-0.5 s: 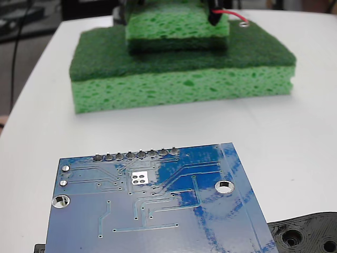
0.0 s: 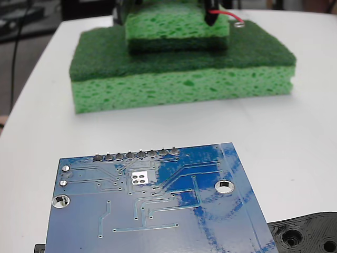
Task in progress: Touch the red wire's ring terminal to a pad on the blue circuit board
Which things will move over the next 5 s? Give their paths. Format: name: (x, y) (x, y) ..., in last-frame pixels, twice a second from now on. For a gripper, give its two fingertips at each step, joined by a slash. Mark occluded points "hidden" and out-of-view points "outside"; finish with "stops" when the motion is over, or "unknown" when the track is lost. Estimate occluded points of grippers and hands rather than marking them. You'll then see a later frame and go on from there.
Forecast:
red wire with ring terminal: (231, 15) hidden hidden (163, 25) (178, 72) (173, 102) (154, 120) (143, 135) (143, 140) (153, 73) hidden
black robot gripper: (121, 24)/(211, 25) (84, 20)/(183, 16) (48, 16)/(154, 8) (24, 36)/(144, 30) (19, 74)/(149, 63) (13, 95)/(143, 84) (7, 107)/(130, 98) (4, 116)/(122, 109) (6, 121)/(124, 116) (6, 74)/(132, 66) outside

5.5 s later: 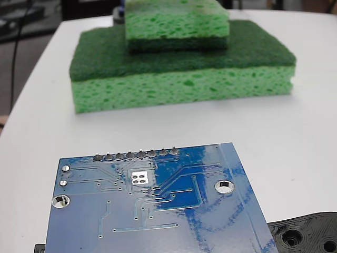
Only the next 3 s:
red wire with ring terminal: hidden (213, 7) (211, 15) stops
black robot gripper: outside (109, 14)/(198, 18) (109, 22)/(196, 26) stops

